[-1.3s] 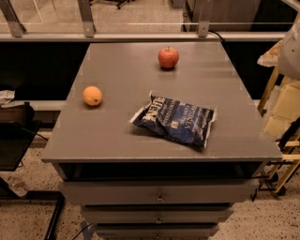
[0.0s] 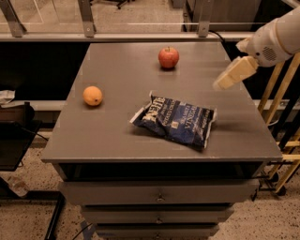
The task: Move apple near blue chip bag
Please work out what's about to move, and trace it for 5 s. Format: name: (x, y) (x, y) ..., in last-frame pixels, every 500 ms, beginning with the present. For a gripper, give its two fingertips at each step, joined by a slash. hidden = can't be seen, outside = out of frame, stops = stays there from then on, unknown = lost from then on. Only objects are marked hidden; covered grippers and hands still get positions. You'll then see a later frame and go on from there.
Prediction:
red apple: (168, 58) (168, 58) (168, 58) (168, 58) (168, 58) (168, 58) (168, 58) (168, 58) (167, 58) (169, 56) (174, 52)
robot gripper: (215, 87)/(237, 45) (207, 84)/(231, 44) (200, 81)/(225, 43) (175, 76)/(203, 42) (159, 72)/(188, 41) (151, 69)/(178, 42) (149, 67)/(175, 44) (150, 64)/(172, 47) (155, 61)/(165, 52) (157, 60)/(168, 51) (163, 57)/(173, 46)

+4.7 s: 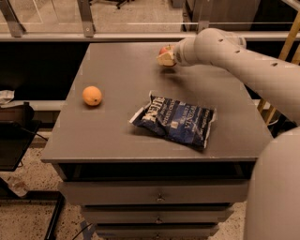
red apple: (169, 56) (176, 50) (178, 54) (178, 62) (176, 74) (173, 81) stops
robot gripper: (158, 60)/(168, 51) (166, 55)/(175, 44) (169, 60)/(177, 47) (170, 70)/(176, 55) (169, 83)/(173, 66) (166, 89)/(171, 73) (166, 91)/(171, 75) (167, 92)/(172, 75) (166, 92)/(172, 75) (166, 97)/(175, 72) (168, 99)/(180, 67)

